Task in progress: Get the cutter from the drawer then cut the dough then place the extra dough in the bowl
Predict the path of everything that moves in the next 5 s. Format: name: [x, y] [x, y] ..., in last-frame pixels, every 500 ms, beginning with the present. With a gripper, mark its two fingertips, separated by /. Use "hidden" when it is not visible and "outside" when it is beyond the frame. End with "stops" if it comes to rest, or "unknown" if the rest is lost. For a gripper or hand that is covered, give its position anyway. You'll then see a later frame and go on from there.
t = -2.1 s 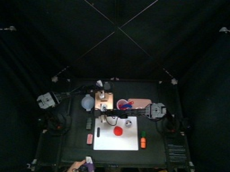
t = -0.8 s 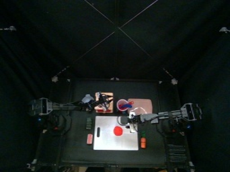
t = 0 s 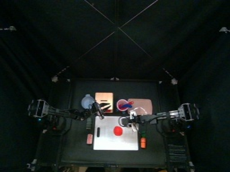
left gripper: [110, 103]/[111, 106] [108, 107]/[108, 109] [107, 112]/[107, 113] [107, 112]/[107, 114] [107, 112]/[107, 114] [107, 112]/[107, 114] [107, 113]/[107, 116] [108, 115]/[111, 120] [115, 125]/[114, 132] [116, 126]/[115, 133] [116, 127]/[115, 133]
right gripper: [128, 122]/[128, 126] [128, 122]/[128, 125] [123, 125]/[123, 127] [121, 127]/[121, 129] [119, 128]/[120, 130] [119, 128]/[120, 130] [119, 127]/[119, 131] [117, 126]/[118, 131] [120, 126]/[122, 130] stops

